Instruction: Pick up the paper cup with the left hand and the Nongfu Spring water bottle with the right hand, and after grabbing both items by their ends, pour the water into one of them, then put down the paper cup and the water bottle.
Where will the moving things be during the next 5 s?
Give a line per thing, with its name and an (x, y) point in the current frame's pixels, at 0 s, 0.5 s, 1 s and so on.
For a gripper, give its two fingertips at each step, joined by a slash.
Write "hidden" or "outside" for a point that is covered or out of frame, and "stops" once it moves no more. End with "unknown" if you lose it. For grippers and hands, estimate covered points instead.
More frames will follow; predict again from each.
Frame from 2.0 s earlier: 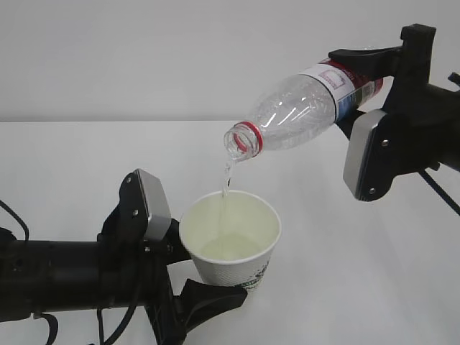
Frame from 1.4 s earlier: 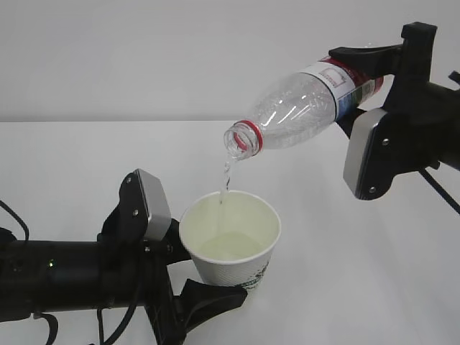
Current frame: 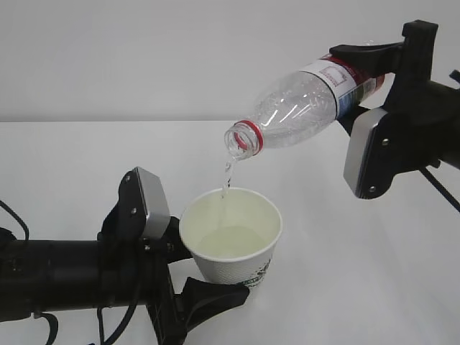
robot's right gripper: (328, 96)/(335, 52) (328, 96)/(335, 52) (328, 96)/(336, 52) (328, 95)/(336, 52) (328, 95)/(336, 51) (329, 94)/(337, 50) (330, 93)/(338, 49) (330, 88)/(338, 43) stops

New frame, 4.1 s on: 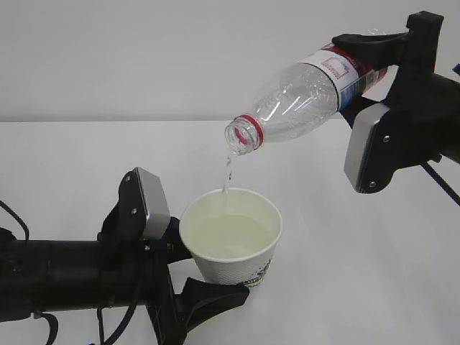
clear water bottle with red label: (313, 93) (313, 93) (313, 92) (313, 91) (317, 82) (322, 69) (333, 68) (341, 69) (349, 71) (360, 77) (378, 94)
robot's right gripper: (330, 87)/(338, 43) (330, 87)/(338, 43) (330, 87)/(338, 42) (329, 85)/(339, 40) (327, 87)/(342, 41) (324, 86)/(346, 40) (322, 100)/(349, 58) (322, 118)/(352, 83) (320, 114)/(353, 87) (320, 115)/(353, 95) (333, 129)/(367, 113)

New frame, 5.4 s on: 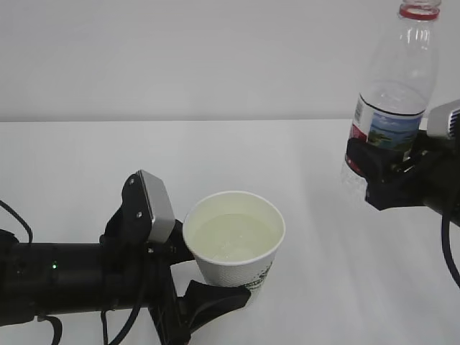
white paper cup: (234, 247) (234, 247) (234, 247) (234, 247) (234, 245) (234, 243) (233, 241) stops
clear water bottle with red label: (390, 106) (398, 122) (378, 147) (366, 133) (357, 134) (349, 137) (344, 138) stops
robot's right gripper: (351, 146)/(386, 135) (360, 160)/(395, 151) (346, 186)/(379, 178) (336, 169)/(368, 162) (328, 164)/(358, 157) (320, 163)/(349, 156) (319, 165)/(349, 159) (316, 164)/(354, 156) (316, 163)/(355, 156) (320, 148)/(360, 140) (328, 151)/(370, 144)

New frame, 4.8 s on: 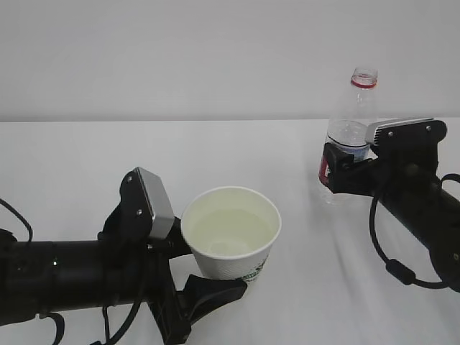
white paper cup: (231, 239) (231, 238) (231, 238) (231, 238) (230, 236) (218, 206) (198, 181) (165, 159) (127, 143) (93, 132) (64, 127)
robot's left gripper: (220, 246)/(239, 283) (219, 245)/(239, 282) (219, 244)/(239, 281) (219, 244)/(239, 281) (219, 243)/(239, 279) (212, 219)/(235, 248) (193, 196)/(220, 219) (162, 177)/(191, 194) (124, 162)/(153, 174) (93, 154)/(124, 162) (63, 149)/(96, 153)
robot's right gripper: (326, 151)/(368, 144) (336, 151)/(380, 144) (356, 159)/(402, 151) (381, 175)/(429, 167) (397, 196)/(446, 186) stops

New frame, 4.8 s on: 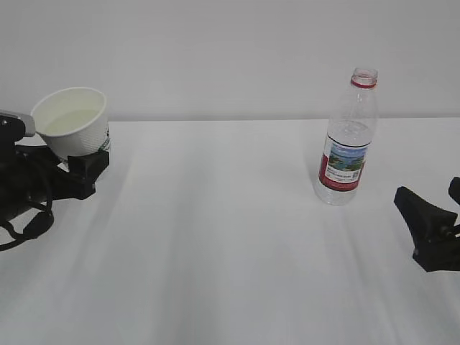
white paper cup: (73, 128) (51, 126) (58, 135) (64, 136) (53, 145) (52, 150) stops
robot's left gripper: (75, 151)/(107, 156) (55, 149)/(88, 150) (59, 158)/(91, 158) (66, 154)/(97, 152) (51, 165)/(82, 162) (52, 168)/(83, 165) (52, 168)/(90, 165) (40, 181)/(79, 178) (13, 179)/(57, 176) outside/(29, 125) outside/(14, 112)
robot's right gripper: (398, 196)/(445, 187) (397, 196)/(442, 187) (395, 197)/(440, 187) (394, 198)/(439, 187) (394, 198)/(439, 187) (394, 197)/(439, 188) (393, 198)/(438, 188) (393, 198)/(438, 188) (393, 198)/(438, 188) (397, 169)/(443, 160) (411, 144)/outside

